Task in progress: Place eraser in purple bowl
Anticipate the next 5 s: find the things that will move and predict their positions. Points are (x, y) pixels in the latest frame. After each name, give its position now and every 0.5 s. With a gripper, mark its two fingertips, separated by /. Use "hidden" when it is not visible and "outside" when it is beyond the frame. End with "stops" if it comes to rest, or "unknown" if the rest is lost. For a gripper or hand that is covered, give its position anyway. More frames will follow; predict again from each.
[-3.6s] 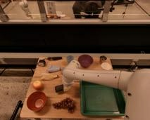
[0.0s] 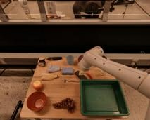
black eraser: (81, 76) (81, 76) (81, 76) (81, 76) (81, 76) (81, 76) (81, 76) (81, 76) (81, 76) (82, 74) (82, 72)
robot's right gripper: (80, 76)/(78, 64) (80, 76)/(78, 64) (80, 76)/(79, 62) (79, 76)/(79, 62) (78, 77)/(79, 63) (78, 78)/(79, 65) (78, 79)/(79, 66) (78, 79)/(79, 68) (78, 79)/(79, 68) (79, 77)/(79, 71) (79, 74)/(79, 70)

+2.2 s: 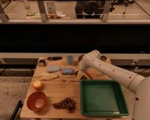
black eraser: (81, 76) (81, 76) (81, 76) (81, 76) (81, 75) (82, 73) (82, 71) (83, 66) (86, 58) (86, 55) (85, 55)
robot's right gripper: (77, 77)/(78, 64) (78, 78)/(79, 66) (78, 79)/(79, 67) (78, 79)/(79, 68) (78, 78)/(79, 70) (79, 76)/(79, 72) (79, 72)/(80, 68) (83, 66)/(83, 61) (86, 58)/(86, 53) (85, 54)/(85, 50) (84, 59)/(84, 48)

